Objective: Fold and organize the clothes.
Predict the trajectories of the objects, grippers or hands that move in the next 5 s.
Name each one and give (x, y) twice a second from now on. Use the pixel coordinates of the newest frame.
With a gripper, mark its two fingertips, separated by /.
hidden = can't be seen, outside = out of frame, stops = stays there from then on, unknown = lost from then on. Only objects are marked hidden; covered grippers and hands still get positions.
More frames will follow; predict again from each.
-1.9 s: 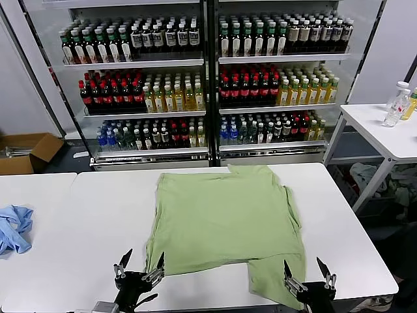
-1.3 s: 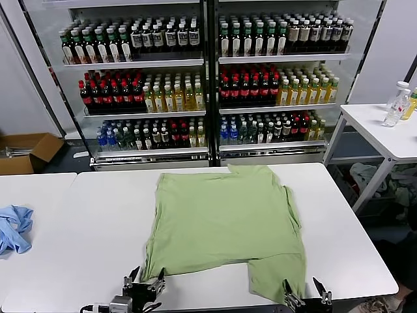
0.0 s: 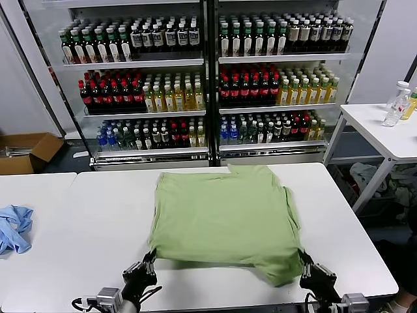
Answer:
green polo shirt: (227, 220) (225, 208) (224, 204) (225, 205) (225, 205) (227, 206) (229, 218) (226, 237) (224, 242) stops
robot's left gripper: (154, 247)/(156, 247) (160, 227)/(161, 227) (163, 215)/(167, 216) (147, 221)/(165, 222) (154, 228)/(168, 229) (163, 231)/(164, 231) (157, 242)/(159, 242) (145, 267)/(148, 267) (135, 245)/(154, 246) (142, 210)/(165, 212) (146, 196)/(168, 199)
robot's right gripper: (300, 235)/(298, 235) (295, 210)/(293, 210) (290, 206)/(281, 208) (308, 221)/(285, 224) (298, 228)/(286, 229) (294, 235)/(291, 235) (299, 253)/(297, 253) (313, 256)/(299, 258) (312, 222)/(285, 223) (285, 191)/(262, 191) (272, 182)/(252, 183)

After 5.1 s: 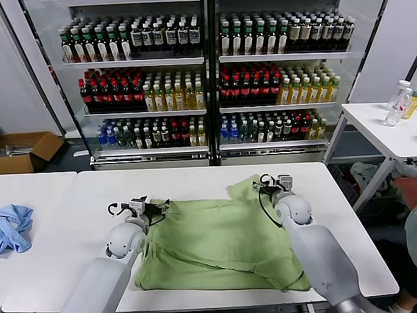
green polo shirt: (224, 242) (224, 242) (224, 242) (224, 241) (225, 248) (224, 255) (224, 256) (221, 257) (215, 258) (165, 248) (168, 246)
robot's left gripper: (148, 197)/(168, 199) (158, 203)/(166, 204) (161, 200)/(162, 200) (155, 196)/(156, 195) (152, 207)/(153, 207) (154, 229)/(156, 229) (145, 240)/(159, 240) (137, 251)/(154, 251) (136, 244)/(139, 244) (78, 218)/(80, 218) (136, 211)/(137, 211)
robot's right gripper: (269, 184)/(252, 184) (259, 187)/(254, 187) (258, 179)/(256, 179) (266, 174)/(264, 174) (282, 198)/(280, 198) (289, 228)/(284, 228) (297, 242)/(277, 242) (297, 247)/(271, 246) (299, 246)/(274, 245) (297, 243)/(271, 243) (296, 240)/(271, 241)

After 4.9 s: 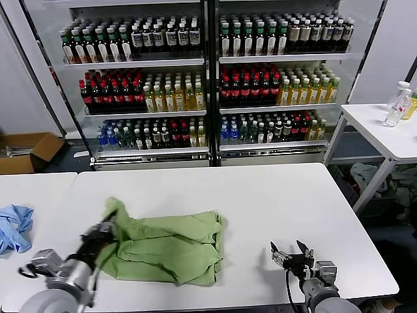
green polo shirt: (165, 246) (180, 248) (180, 249) (179, 249) (179, 249) (180, 249) (182, 248) (115, 227) (118, 217) (169, 217) (200, 217)
robot's left gripper: (119, 211)/(120, 210) (180, 215)/(183, 214) (198, 223)/(214, 219) (136, 229)/(159, 225) (136, 240)/(156, 235) (150, 240)/(156, 236) (150, 233)/(150, 233) (95, 206)/(96, 205) (126, 199)/(127, 198) (203, 206)/(204, 205) (238, 196)/(252, 194)
robot's right gripper: (296, 241)/(271, 241) (293, 239)/(268, 240) (292, 239)/(268, 239) (291, 238)/(267, 238) (292, 239)/(268, 239) (293, 239)/(268, 239) (293, 239)/(268, 239) (290, 237)/(265, 237) (296, 235)/(270, 236) (307, 234)/(280, 233) (308, 227)/(281, 228)

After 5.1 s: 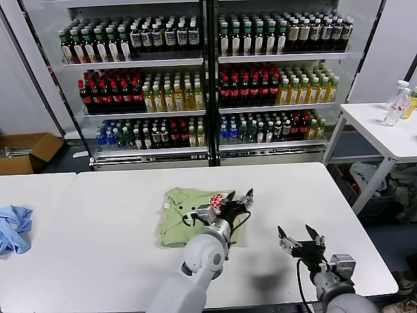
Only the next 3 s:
green polo shirt: (200, 217) (200, 217) (200, 217) (216, 215) (229, 213) stops
robot's left gripper: (236, 193)/(252, 191) (162, 197)/(185, 193) (126, 217)/(153, 212) (123, 224)/(150, 219) (131, 225)/(158, 222) (136, 225)/(164, 224) (137, 224)/(166, 224)
robot's right gripper: (304, 226)/(278, 226) (265, 211)/(242, 212) (237, 209)/(223, 209) (239, 209)/(238, 209) (268, 200)/(262, 201) (293, 206)/(270, 209) (306, 220)/(278, 223)

